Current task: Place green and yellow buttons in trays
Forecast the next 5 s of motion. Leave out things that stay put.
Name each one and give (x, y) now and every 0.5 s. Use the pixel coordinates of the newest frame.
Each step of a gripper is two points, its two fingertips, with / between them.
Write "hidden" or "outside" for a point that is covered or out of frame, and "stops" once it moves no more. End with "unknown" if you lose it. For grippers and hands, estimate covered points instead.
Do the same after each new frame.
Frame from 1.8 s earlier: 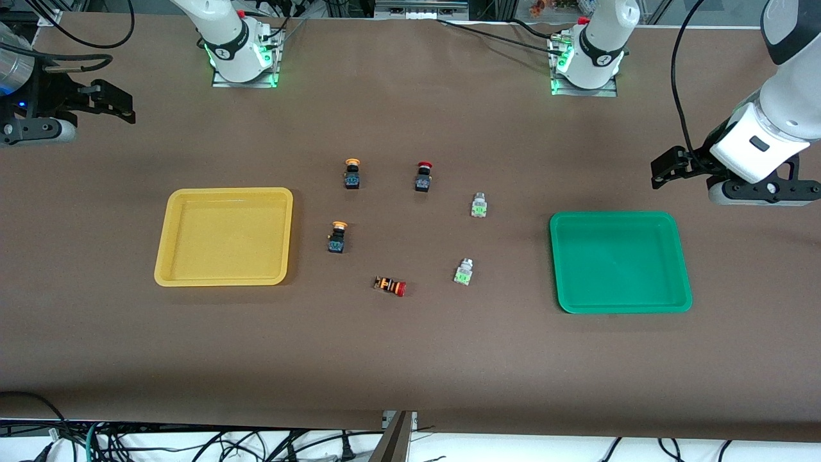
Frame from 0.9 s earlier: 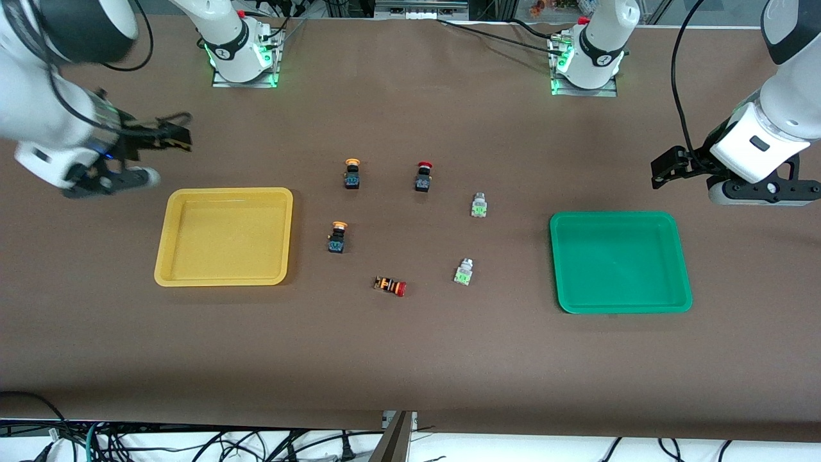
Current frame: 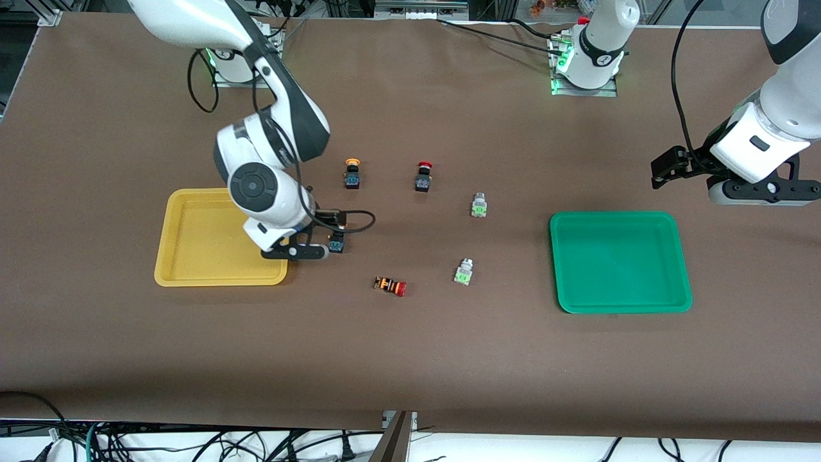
yellow-capped button: (337, 237) (337, 237) (337, 237) (336, 237) (313, 236) hidden hidden hidden hidden (196, 236) (196, 236)
robot's left gripper: (655, 183)/(706, 184) (655, 183)/(706, 184) (655, 183)/(706, 184) (655, 183)/(706, 184) (650, 184)/(700, 186) (570, 203)/(615, 209) (473, 207)/(508, 212) (465, 203)/(498, 209) (461, 204)/(483, 209) (482, 208)/(496, 212) (571, 247)/(586, 254)
robot's right gripper: (298, 224)/(335, 224) (318, 243)/(352, 245) (316, 244)/(349, 247) (323, 247)/(346, 249) (312, 249)/(326, 249) (228, 249)/(244, 247) (190, 244)/(205, 242) (185, 246)/(208, 242) (235, 237)/(269, 227) (305, 208)/(340, 204) (336, 187)/(368, 187)

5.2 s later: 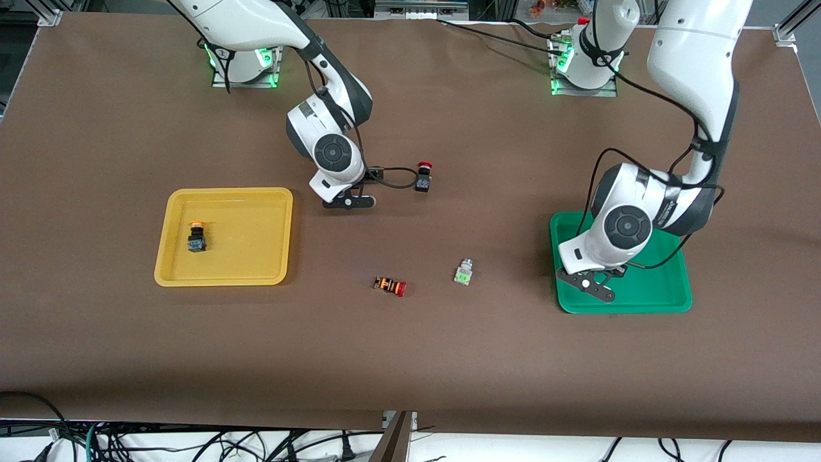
yellow-capped button: hidden hidden hidden (260, 218) (245, 231) stops
green and white button: (463, 272) (463, 272) (463, 272) hidden hidden hidden hidden hidden hidden hidden (616, 282)
robot's left gripper: (580, 260)/(595, 268) (576, 262)/(596, 271) (538, 271)/(573, 288) (454, 267)/(488, 281) (449, 273)/(481, 286) (459, 277)/(474, 283) (521, 271)/(537, 278) (618, 284)/(633, 294) (607, 282)/(625, 295) (612, 265)/(650, 288) (639, 223)/(692, 237)
robot's right gripper: (339, 179)/(371, 179) (347, 176)/(360, 176) (339, 184)/(352, 184) (262, 215)/(276, 214) (232, 233)/(246, 232) (222, 239)/(256, 236) (179, 208)/(220, 204) (124, 141)/(174, 136) (85, 120)/(140, 118) stops

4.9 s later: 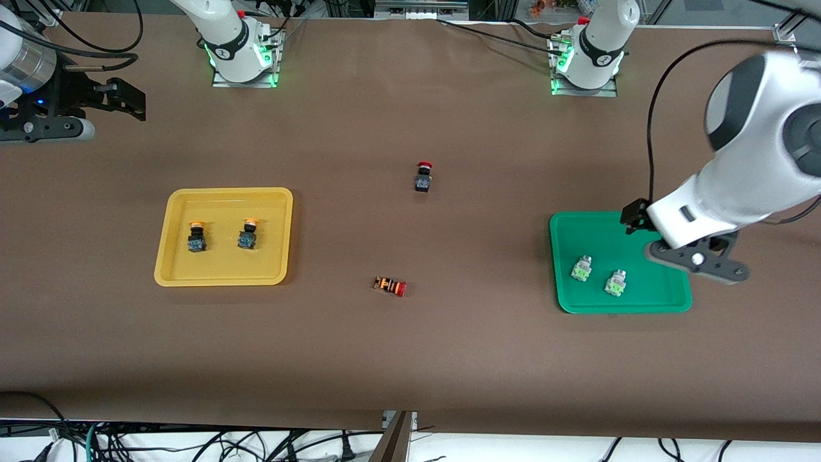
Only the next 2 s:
robot's left gripper: (629, 230)/(680, 245) (677, 191)/(732, 199) (655, 178)/(707, 187) stops

